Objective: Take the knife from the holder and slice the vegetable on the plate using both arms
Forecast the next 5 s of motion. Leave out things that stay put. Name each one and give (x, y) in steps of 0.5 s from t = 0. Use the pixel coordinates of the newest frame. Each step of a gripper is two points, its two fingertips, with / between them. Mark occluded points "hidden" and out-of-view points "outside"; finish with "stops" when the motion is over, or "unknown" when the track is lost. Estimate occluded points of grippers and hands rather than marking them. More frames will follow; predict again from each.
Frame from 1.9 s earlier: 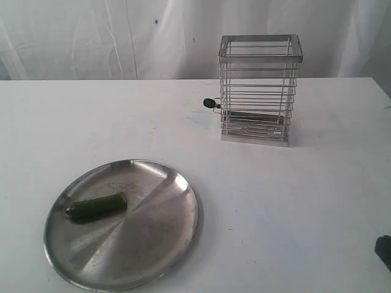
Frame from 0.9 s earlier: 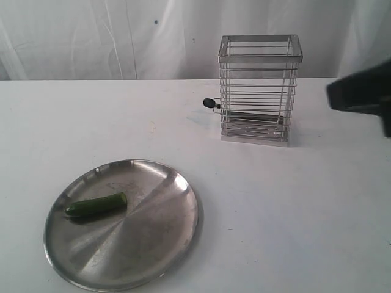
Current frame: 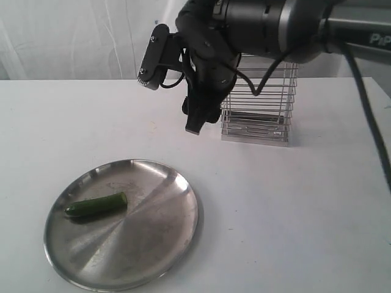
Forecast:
black knife: hidden hidden hidden hidden (220, 96) (222, 78) (249, 78) (194, 164) (163, 188) (154, 190) (149, 204)
robot's right gripper: (204, 117)/(218, 82) (200, 119)/(212, 87) (210, 118)/(219, 95) (217, 105)/(221, 95) (221, 96)/(227, 87) (227, 78)/(237, 69) (253, 89)/(266, 81) (206, 201)/(217, 190) (149, 188)/(160, 176) (146, 202)/(157, 191) (148, 209)/(159, 198)

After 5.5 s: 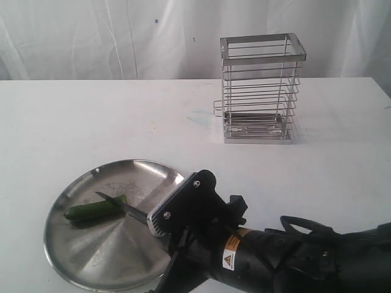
black knife: (144, 219) (136, 221) (129, 224) (127, 227) (126, 235) (125, 235) (125, 232) stops
green cucumber: (95, 209) (92, 212) (88, 215) stops
robot's right gripper: (158, 244)/(168, 233) (167, 267)/(176, 256) (162, 271)/(171, 260) (161, 273)/(171, 262) (161, 276)/(172, 262) (129, 276)/(141, 249) (158, 276)/(162, 248) (169, 245)/(179, 220) (155, 267)/(164, 233) (151, 260)/(158, 228) (158, 254)/(166, 223)

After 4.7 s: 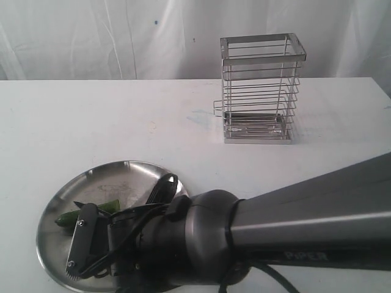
black knife: (124, 231) (124, 231) (122, 231) (121, 233) (121, 234) (122, 235) (143, 254) (150, 257) (148, 256) hidden hidden
robot's right gripper: (150, 258)/(157, 226) (159, 254)/(168, 224) (166, 253)/(173, 229) (159, 231)/(166, 216) (98, 255)/(117, 253) (107, 264)/(125, 263) outside outside/(167, 292) outside (165, 276)/(191, 248) outside/(190, 263)

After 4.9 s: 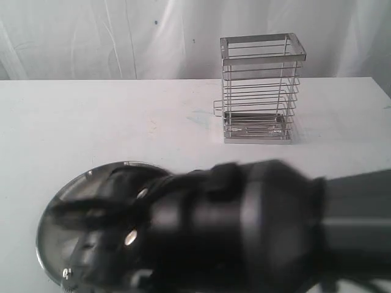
black knife: hidden (146, 255) (145, 249) (139, 245) (134, 243) hidden hidden hidden hidden hidden hidden
green cucumber: hidden (89, 210) (89, 210) (79, 216) (73, 220) hidden hidden (61, 234) stops
round steel plate: (114, 227) (114, 227) (114, 227) (107, 229) (101, 232) (97, 234) (93, 237) stops
robot's right gripper: outside/(190, 256) outside/(167, 274) outside/(172, 279) outside/(175, 276) (170, 292)/(173, 277) (169, 273)/(172, 259) (169, 289)/(182, 253) outside/(191, 254) (183, 291)/(194, 250) (188, 277)/(195, 254) (191, 238)/(192, 235)

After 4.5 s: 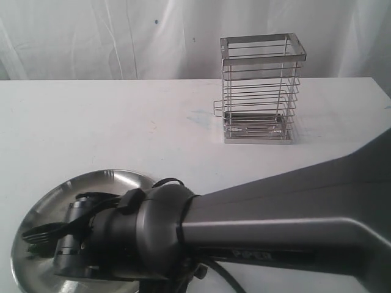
black knife: hidden hidden hidden (145, 240) (129, 245) (121, 241) hidden (76, 262) (76, 264) (85, 261) (84, 266)
green cucumber: (61, 234) (61, 234) (61, 234) (61, 234) (51, 249) hidden (46, 256) (46, 259) stops
robot's right gripper: (188, 277)/(195, 254) (191, 238)/(192, 235) (163, 285)/(179, 243) outside/(185, 256) (183, 270)/(186, 253) (161, 280)/(169, 264) (84, 291)/(102, 284) outside outside outside outside

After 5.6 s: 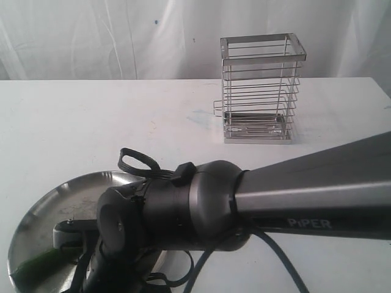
black knife: (83, 276) (82, 275) (82, 273) (82, 272) (80, 272) (78, 270) (76, 268) (75, 267) (75, 268) (75, 268) (78, 264)
robot's left gripper: outside outside outside outside outside outside outside outside outside (33, 168)/(35, 167) (40, 197)/(42, 196)

